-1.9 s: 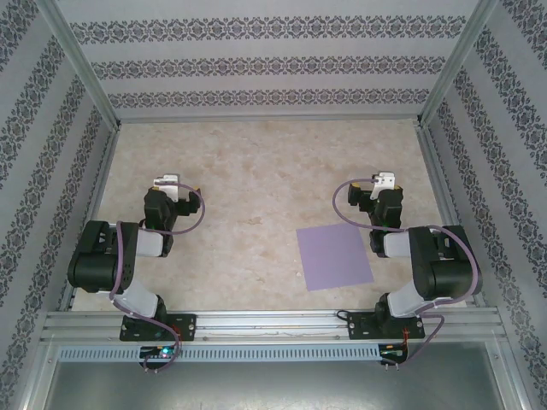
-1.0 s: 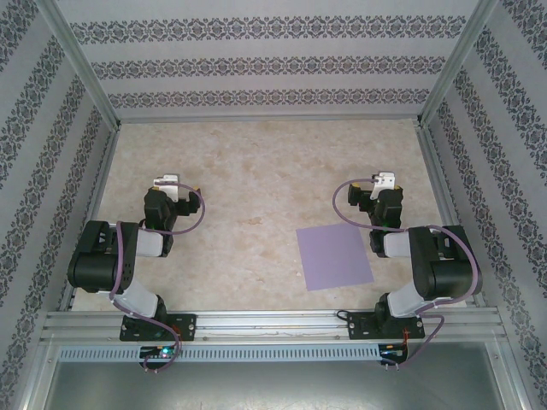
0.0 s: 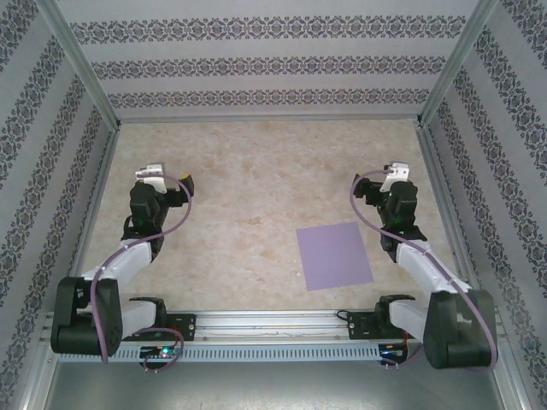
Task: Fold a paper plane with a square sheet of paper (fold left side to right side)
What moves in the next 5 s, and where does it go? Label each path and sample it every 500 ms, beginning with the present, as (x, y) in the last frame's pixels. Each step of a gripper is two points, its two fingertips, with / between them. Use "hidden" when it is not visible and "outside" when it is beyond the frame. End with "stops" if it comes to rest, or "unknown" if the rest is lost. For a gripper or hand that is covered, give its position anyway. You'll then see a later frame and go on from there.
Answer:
purple square paper sheet: (334, 255) (334, 255) (317, 243) (299, 230) (292, 225) (292, 225) (292, 224) (290, 223) (289, 218) (288, 207) (279, 197)
robot's left gripper: (155, 178)/(185, 176) (187, 210)/(208, 200) (193, 218)/(214, 206) (197, 218)/(217, 206) (236, 221)/(246, 216) (266, 230)/(270, 228) (268, 231)/(271, 230) (268, 231)/(271, 230) (263, 222)/(272, 218) (228, 194)/(242, 190) (245, 182)/(252, 186)
robot's right gripper: (362, 175)/(393, 179) (320, 222)/(340, 227) (293, 239)/(312, 243) (266, 214)/(283, 220) (273, 192)/(294, 197) (292, 202)/(317, 204) (290, 209)/(315, 210) (288, 219)/(306, 218) (290, 216)/(296, 217) (291, 198)/(294, 198) (279, 192)/(279, 192)

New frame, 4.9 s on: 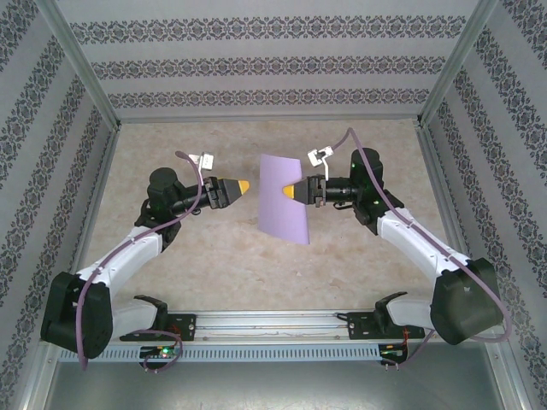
purple square paper sheet: (282, 198) (266, 194) (269, 204) (271, 216) (268, 231) (267, 231) (265, 230) (266, 229) (270, 228) (274, 228) (274, 227)
robot's left gripper: (240, 182)/(248, 184) (257, 187)/(259, 190) (257, 190)/(257, 190) (253, 212)/(253, 212) (247, 224)/(249, 223) (245, 225)/(246, 225) (243, 225)/(243, 225) (244, 221)/(252, 216) (262, 218)/(271, 214) (268, 222)/(270, 221) (269, 222)/(269, 222)
robot's right gripper: (283, 191)/(284, 190) (273, 187)/(273, 186) (280, 183)/(284, 182) (299, 194)/(307, 196) (295, 222)/(295, 222) (294, 223)/(294, 223) (291, 225)/(291, 225) (291, 227)/(291, 227) (290, 227)/(290, 227) (289, 225)/(289, 225) (283, 214)/(289, 217)

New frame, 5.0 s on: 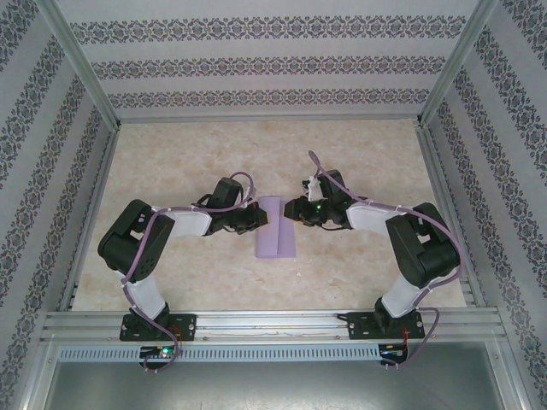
robot's left gripper: (269, 222)/(269, 222) (269, 221)/(269, 221) (261, 215)/(269, 213) (257, 220)/(268, 217) (263, 224)/(273, 222) stops
robot's right gripper: (283, 214)/(289, 217) (272, 221)/(277, 224) (277, 223)/(277, 223) (284, 224)/(284, 224) (286, 225)/(287, 225) (289, 218)/(296, 221) (309, 215)/(318, 218) (310, 217)/(319, 220) (309, 217)/(318, 220) (305, 221)/(314, 224) (295, 225)/(303, 228)

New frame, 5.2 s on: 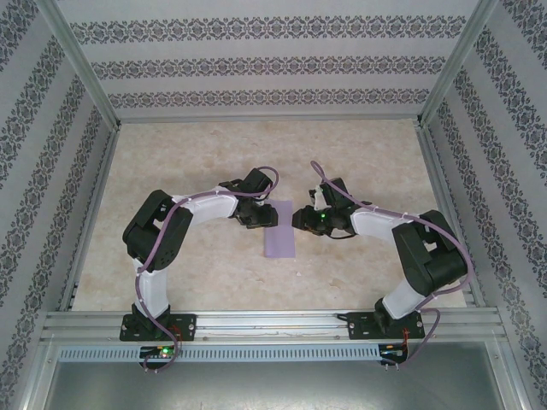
robot's left gripper: (263, 227)/(273, 226) (263, 227)/(273, 226) (263, 226)/(274, 225) (258, 218)/(271, 217) (273, 219)/(277, 219) (270, 228)/(273, 228) (265, 230)/(266, 229) (257, 225)/(257, 224) (273, 228)/(273, 228) stops
robot's right gripper: (292, 224)/(300, 227) (286, 227)/(290, 229) (287, 232)/(287, 232) (287, 231)/(287, 231) (287, 231)/(287, 231) (287, 231)/(287, 231) (288, 232)/(288, 232) (287, 232)/(287, 232) (287, 232)/(287, 232) (287, 232)/(287, 232) (279, 218)/(279, 218)

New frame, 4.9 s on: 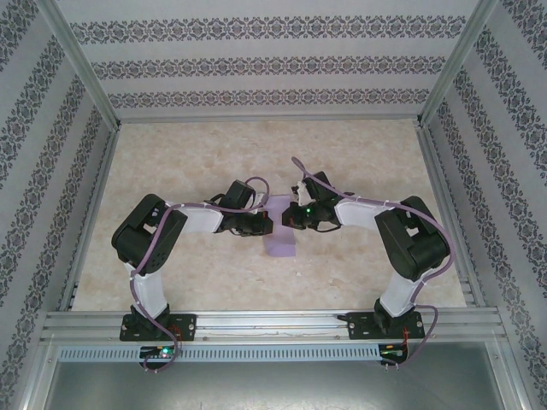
robot's left gripper: (272, 231)/(273, 231) (273, 230)/(273, 230) (270, 234)/(271, 234) (264, 244)/(265, 244) (270, 232)/(271, 232) (275, 241)/(275, 241) (271, 249)/(272, 249) (266, 262)/(266, 262) (264, 234)/(265, 234) (273, 231)/(273, 231) (272, 232)/(272, 232)

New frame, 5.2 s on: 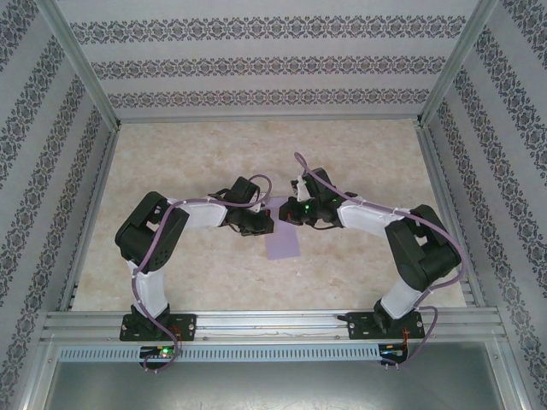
robot's left gripper: (272, 232)/(273, 232) (273, 232)/(273, 232) (274, 227)/(274, 227) (271, 225)/(271, 225) (266, 215)/(266, 215) (263, 200)/(263, 200) (255, 188)/(255, 188) (246, 191)/(246, 191) (268, 216)/(268, 216) (267, 219)/(267, 219) (265, 221)/(265, 221)
robot's right gripper: (279, 217)/(279, 217) (279, 242)/(279, 242) (278, 241)/(278, 241) (278, 241)/(278, 241) (278, 237)/(278, 237) (278, 234)/(278, 234) (278, 235)/(278, 235) (278, 236)/(278, 236) (277, 236)/(277, 236) (272, 235)/(276, 237) (289, 237)/(297, 241)

